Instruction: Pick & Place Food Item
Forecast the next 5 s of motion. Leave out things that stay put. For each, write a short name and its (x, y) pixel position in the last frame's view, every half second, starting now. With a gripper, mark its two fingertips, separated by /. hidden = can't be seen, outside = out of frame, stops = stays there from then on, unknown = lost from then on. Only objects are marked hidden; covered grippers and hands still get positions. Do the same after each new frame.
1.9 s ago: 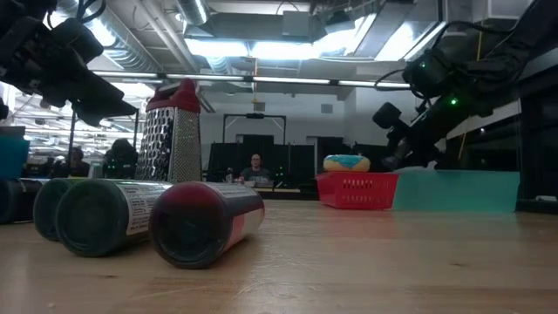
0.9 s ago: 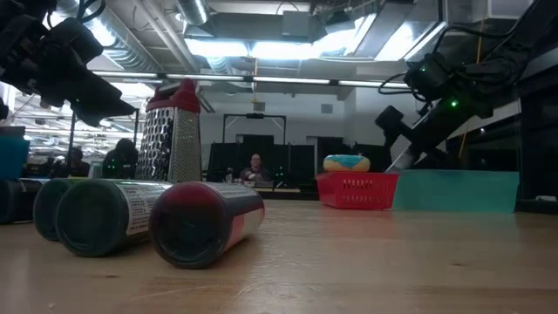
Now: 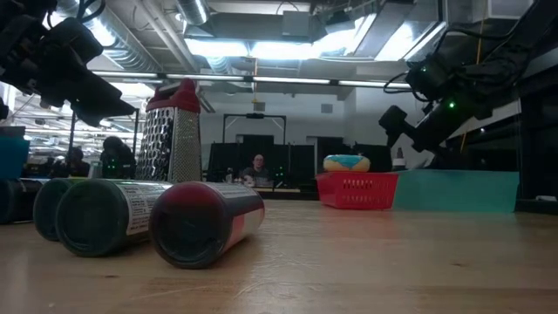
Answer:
robot's left gripper: (132, 112)/(119, 98) (133, 111)/(120, 99) (133, 108)/(118, 94) (135, 148)/(132, 130) (135, 169)/(144, 146) (133, 190)/(147, 164) (150, 199)/(165, 174) (172, 205)/(187, 178) (162, 225)/(175, 201) (165, 225)/(179, 203) (174, 223)/(188, 203)
robot's right gripper: (386, 152)/(410, 172) (360, 79)/(372, 102) outside/(306, 28) outside/(265, 27) (256, 4)/(263, 40) outside/(259, 27) outside/(259, 23) outside/(259, 23) stops

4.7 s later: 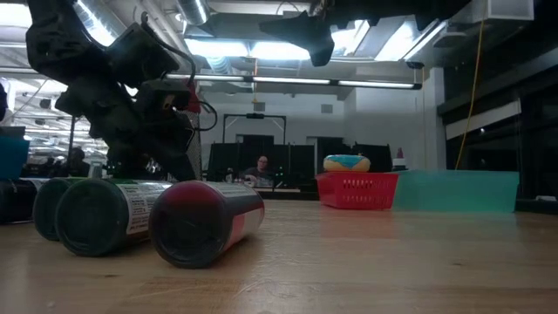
orange bottle with yellow tip: hidden hidden hidden hidden hidden hidden hidden (243, 23) (255, 9) (257, 8) (271, 5)
robot's left gripper: (169, 225)/(184, 203) (172, 224)/(185, 205) (171, 225)/(183, 206) (166, 227)/(176, 210) (188, 212)/(192, 203) (249, 143)/(251, 132) (267, 48)/(265, 36) outside outside outside outside
robot's right gripper: outside/(260, 28) outside/(260, 28) outside/(260, 28) outside/(260, 28) outside/(260, 28) outside/(260, 27) outside/(259, 25) outside/(259, 21) outside/(262, 19) outside outside

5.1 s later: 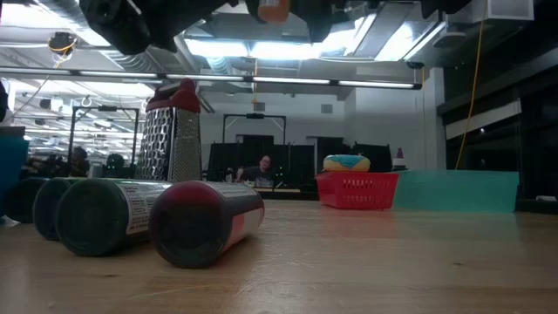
orange bottle with yellow tip: (275, 4) (272, 6) (273, 8) (279, 23) (303, 58) (337, 100) (367, 134) (387, 136) (406, 138) (421, 143) (422, 158)
robot's left gripper: outside outside outside outside outside (269, 39)/(263, 24) (238, 84)/(234, 74) (237, 88)/(233, 79) (237, 86)/(231, 77) stops
robot's right gripper: outside outside outside outside/(262, 2) (276, 50)/(285, 58) (328, 110)/(340, 113) (352, 129)/(363, 130) (387, 138)/(400, 138) (408, 130)/(421, 132) (404, 142)/(417, 144) (406, 161)/(420, 162)

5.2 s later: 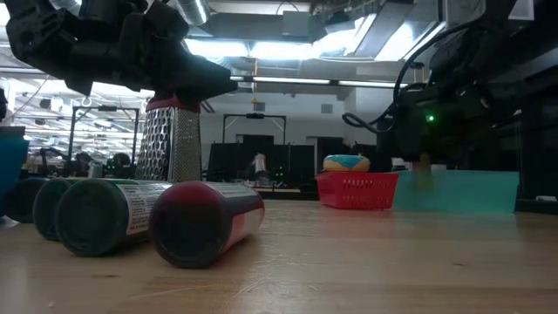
orange bottle with yellow tip: (422, 164) (422, 178) stops
robot's left gripper: (236, 85)/(229, 75) (236, 84)/(229, 76) (236, 84)/(229, 75) (237, 79)/(230, 69) (238, 72)/(229, 60) (242, 61)/(232, 48) (232, 89)/(220, 74) (214, 101)/(195, 86) (203, 109)/(181, 96) (197, 110)/(173, 96) (197, 110)/(172, 96)
robot's right gripper: (404, 159)/(420, 162) (397, 156)/(423, 159) (392, 132)/(417, 131) (370, 54)/(394, 55) (345, 18)/(370, 18) outside outside (210, 17)/(239, 68) (207, 85)/(256, 126) (203, 151)/(257, 189) (207, 159)/(259, 194)

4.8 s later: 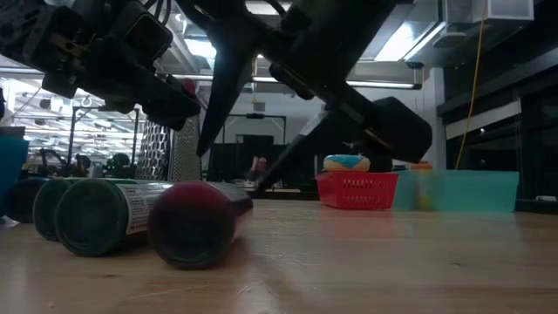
dark red bottle: (201, 223) (199, 223) (201, 223) (250, 221) (244, 203) (243, 106) (311, 51) (329, 38) (347, 24) (346, 19) (332, 58)
robot's left gripper: (197, 110)/(173, 96) (197, 110)/(172, 96) (196, 110)/(171, 96) (195, 111)/(170, 97) (195, 111)/(170, 97) (195, 111)/(170, 97) (202, 95)/(177, 80) (213, 91)/(192, 79) (227, 91)/(212, 79) stops
robot's right gripper: (203, 156)/(255, 192) (213, 165)/(263, 196) (208, 201)/(261, 231) (220, 209)/(252, 227) (218, 197)/(244, 212) (241, 71)/(258, 85) (310, 35)/(324, 41) (342, 35)/(354, 37) (333, 0)/(345, 3) outside (320, 38)/(332, 37)

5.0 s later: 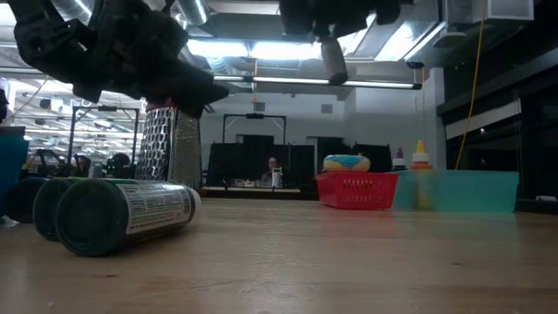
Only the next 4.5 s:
dark red bottle: (332, 58) (331, 37) (333, 35) (331, 37) (324, 37) (313, 44) (314, 41) (316, 38) (298, 59) (284, 75)
robot's left gripper: (227, 91)/(213, 80) (227, 91)/(213, 80) (228, 92)/(214, 80) (228, 96)/(215, 85) (228, 96)/(215, 85) (228, 96)/(215, 86) (228, 99)/(214, 88) stops
robot's right gripper: (320, 38)/(332, 37) (315, 14)/(329, 13) (314, 12)/(329, 11) (314, 15)/(328, 14) (311, 15)/(325, 15) (305, 23)/(319, 25) (301, 4)/(317, 5) (298, 16)/(313, 15) (285, 47)/(298, 46) (259, 61)/(272, 65)

